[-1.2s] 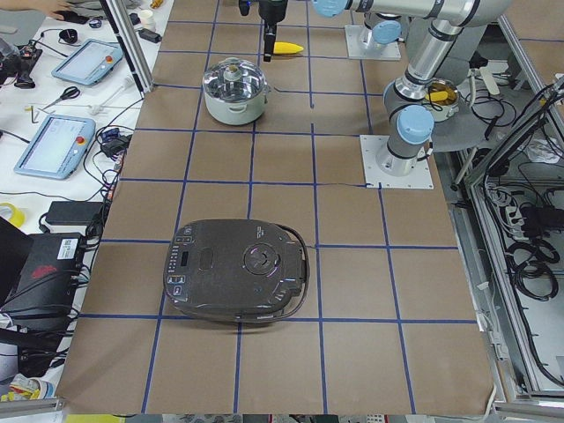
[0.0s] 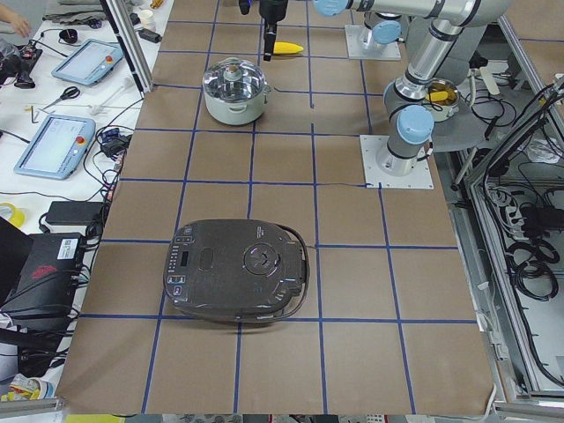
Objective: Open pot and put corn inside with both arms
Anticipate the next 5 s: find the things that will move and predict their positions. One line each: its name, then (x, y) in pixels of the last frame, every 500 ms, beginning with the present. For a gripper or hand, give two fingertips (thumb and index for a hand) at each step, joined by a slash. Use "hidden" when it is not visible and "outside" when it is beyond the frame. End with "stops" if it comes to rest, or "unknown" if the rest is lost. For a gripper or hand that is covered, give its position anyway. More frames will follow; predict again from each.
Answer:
glass pot lid: (234, 78) (234, 78) (234, 78) (234, 78) (234, 78) (234, 78) (234, 78) (232, 75) (229, 71) (226, 71) (229, 102)
yellow corn cob: (283, 48) (283, 48) (283, 48) (283, 48) (283, 48) (283, 48) (283, 48) (283, 48) (282, 46) (276, 40) (256, 43)
left gripper: (267, 62)/(268, 56) (262, 60)/(263, 55) (247, 58)/(248, 52) (230, 55)/(231, 50) (226, 64)/(227, 59) (227, 77)/(228, 71) (231, 76)/(231, 71) (230, 72)/(231, 67) (228, 68)/(229, 63) (224, 68)/(225, 62) (226, 100)/(227, 94)
right gripper: outside outside outside outside outside (283, 48)/(283, 41) (285, 51)/(284, 45) (282, 52)/(282, 46) (278, 51)/(278, 45) (270, 45)/(269, 39) (249, 47)/(249, 41)
human hand: (23, 36)/(29, 36) (20, 56)/(28, 55) stops

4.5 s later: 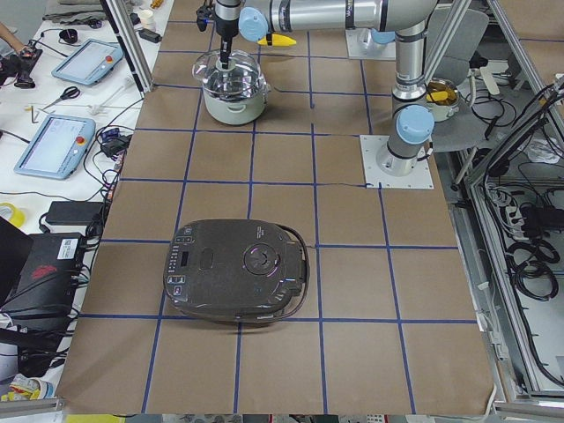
glass pot lid: (226, 71) (229, 104) (233, 136) (238, 159) (244, 175) (245, 180) stops
yellow corn cob: (276, 40) (255, 43) (235, 46) (227, 56) (231, 73) (232, 82) (233, 91) stops
left gripper: (224, 68)/(225, 63) (226, 101)/(227, 95) (229, 134)/(229, 128) (234, 158)/(234, 152) (241, 174)/(241, 168) (243, 179)/(243, 172) (244, 181)/(244, 174) (242, 173)/(242, 166) (240, 164)/(240, 157) (239, 113)/(239, 106) (247, 79)/(247, 73)
right gripper: (270, 45)/(269, 39) (249, 47)/(248, 41) (227, 49)/(227, 42) (219, 58)/(219, 51) (220, 74)/(221, 67) (226, 63)/(227, 56) (232, 48)/(233, 41) outside outside outside outside

